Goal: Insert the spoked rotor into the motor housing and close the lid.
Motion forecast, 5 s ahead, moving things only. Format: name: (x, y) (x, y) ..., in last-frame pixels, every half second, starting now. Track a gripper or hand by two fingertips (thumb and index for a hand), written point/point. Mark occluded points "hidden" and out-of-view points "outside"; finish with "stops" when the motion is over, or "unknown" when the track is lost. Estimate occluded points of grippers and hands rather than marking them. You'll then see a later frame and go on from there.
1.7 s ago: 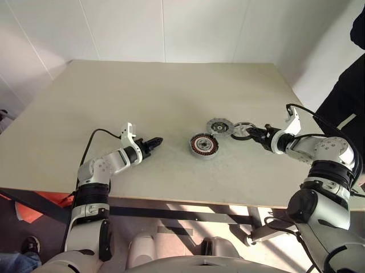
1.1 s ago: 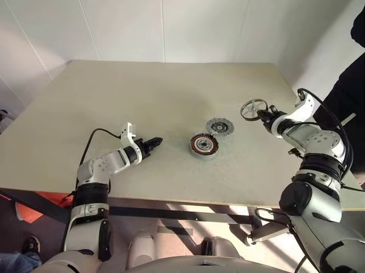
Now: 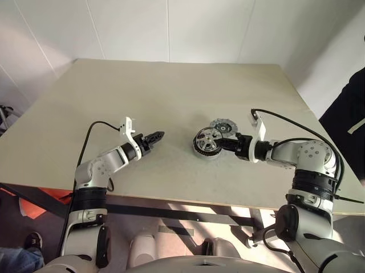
round grey motor lid: (224, 128) (224, 128) (224, 128) (222, 127) (220, 126) (217, 124) (215, 123) (215, 123) (215, 123) (214, 123) (212, 123)
right gripper: (214, 140)/(217, 144) (213, 140)/(215, 144) (212, 140)/(214, 144) (210, 139)/(213, 142) (209, 133)/(211, 137) (212, 131)/(214, 135) (215, 129)/(217, 132) (211, 134)/(213, 137) (211, 135)/(213, 138) (215, 134)/(217, 137) (213, 138)/(215, 142)

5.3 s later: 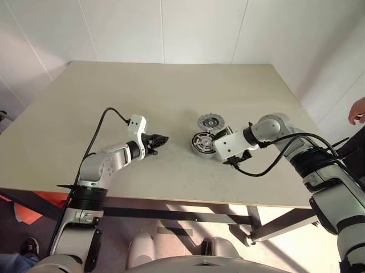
spoked metal rotor: (205, 143) (205, 143) (205, 143) (205, 143) (203, 142) (202, 140) (202, 139) (199, 139) (194, 137) (190, 136) (182, 141)
round motor housing: (205, 145) (205, 145) (205, 145) (205, 145) (202, 144) (202, 142) (201, 141) (198, 140) (193, 140) (189, 139) (182, 144)
round grey motor lid: (211, 122) (211, 122) (211, 122) (209, 122) (206, 121) (209, 121) (212, 120) (214, 126) (215, 135) (216, 143) (213, 142)
right gripper: (212, 139)/(214, 143) (212, 140)/(214, 144) (212, 141)/(214, 144) (216, 142)/(217, 146) (212, 142)/(214, 145) (210, 137)/(216, 148) (209, 133)/(217, 152) (204, 130)/(213, 153) (199, 131)/(200, 149) (194, 131)/(187, 145) (192, 135)/(184, 148)
human hand: (354, 124)/(361, 122) (353, 125)/(360, 123) (354, 126)/(360, 124) (352, 124)/(358, 121) (347, 120)/(352, 118) (344, 119)/(349, 116) (342, 117)/(346, 115) (342, 117)/(347, 115) (348, 119)/(353, 117) (354, 122)/(359, 120) (355, 123)/(360, 121)

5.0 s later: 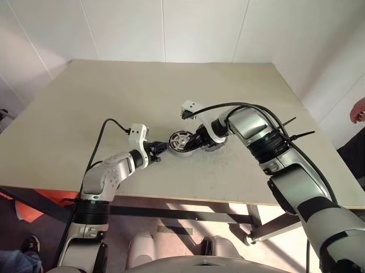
round grey motor lid: (213, 142) (214, 143) (212, 143) (210, 141) (203, 135) (189, 133) (182, 139) stops
left gripper: (169, 143)/(168, 146) (167, 141)/(165, 143) (165, 139)/(164, 141) (166, 138)/(165, 140) (167, 139)/(165, 141) (167, 140)/(166, 142) (165, 140)/(164, 142) (164, 138)/(163, 141) (162, 138)/(161, 140) stops
right gripper: (191, 136)/(184, 149) (203, 113)/(197, 127) (222, 124)/(220, 135) (222, 136)/(223, 144) (205, 132)/(206, 142) (195, 126)/(192, 136) (185, 131)/(181, 142) (181, 130)/(173, 141) (182, 130)/(171, 143) stops

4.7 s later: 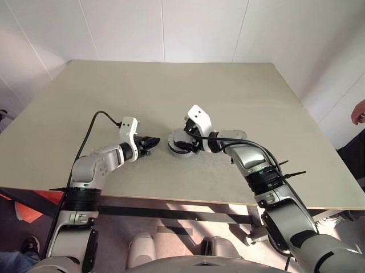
left gripper: (160, 138)/(159, 140) (160, 139)/(159, 141) (160, 139)/(159, 142) (161, 140)/(159, 142) (161, 140)/(160, 143) (161, 140)/(160, 143) (161, 141)/(160, 143) (161, 142)/(160, 144) (161, 142)/(160, 144) (165, 138)/(164, 141) (173, 133)/(172, 137)
right gripper: (184, 130)/(174, 143) (184, 131)/(174, 145) (183, 133)/(174, 147) (183, 133)/(173, 148) (184, 133)/(175, 148) (185, 133)/(176, 148) stops
human hand: (356, 125)/(361, 122) (355, 124)/(360, 122) (354, 124)/(359, 121) (353, 123)/(358, 121) (355, 124)/(360, 122) (356, 126)/(361, 124) (355, 126)/(360, 124) (348, 123)/(353, 121) (336, 119)/(341, 117) (333, 122)/(338, 120) (341, 127)/(345, 123)

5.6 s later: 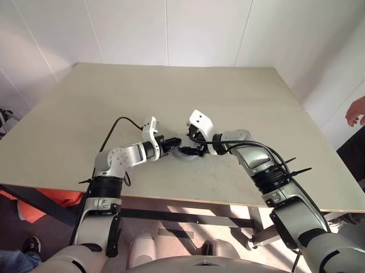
left gripper: (181, 139)/(180, 142) (180, 139)/(179, 142) (178, 138)/(176, 141) (174, 138)/(173, 141) (172, 140)/(171, 144) (171, 141)/(169, 145) (161, 135)/(159, 139) (183, 138)/(181, 141) (183, 139)/(181, 141) (181, 138)/(180, 141) (178, 137)/(176, 139)
right gripper: (187, 134)/(179, 149) (192, 136)/(183, 151) (200, 142)/(197, 150) (197, 144)/(199, 146) (191, 139)/(193, 141) (191, 138)/(193, 140) (194, 140)/(196, 143) (195, 142)/(197, 144) (195, 147)/(202, 153) (187, 144)/(198, 154) (181, 141)/(193, 151)
human hand: (351, 126)/(355, 123) (356, 129)/(361, 127) (359, 129)/(363, 126) outside outside outside outside outside outside outside outside

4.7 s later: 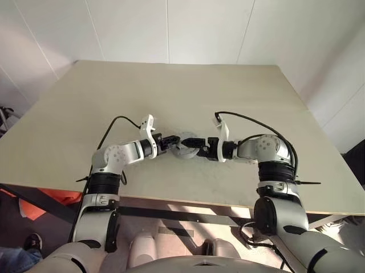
round motor housing: (185, 146) (184, 144) (183, 143) (176, 132) (169, 121) (162, 110) (160, 115) (156, 121) (130, 126) (122, 135) (119, 136)
round grey motor lid: (185, 143) (184, 142) (184, 140) (177, 130) (169, 118) (162, 107) (160, 113) (157, 119) (130, 123) (122, 132) (119, 134)
left gripper: (180, 138)/(179, 140) (177, 136)/(175, 139) (173, 133)/(172, 136) (166, 119)/(164, 125) (162, 109)/(161, 118) (159, 98)/(157, 111) (157, 104)/(156, 117) (154, 110)/(152, 122) (127, 116)/(127, 128) (103, 119)/(103, 127) (74, 112)/(75, 117)
right gripper: (181, 142)/(194, 153) (180, 140)/(193, 150) (180, 139)/(192, 148) (174, 127)/(185, 138) (167, 116)/(178, 127) (160, 104)/(171, 115) (163, 103)/(174, 114) (166, 100)/(178, 110) (169, 101)/(178, 109) (168, 106)/(172, 110) (168, 109)/(171, 113)

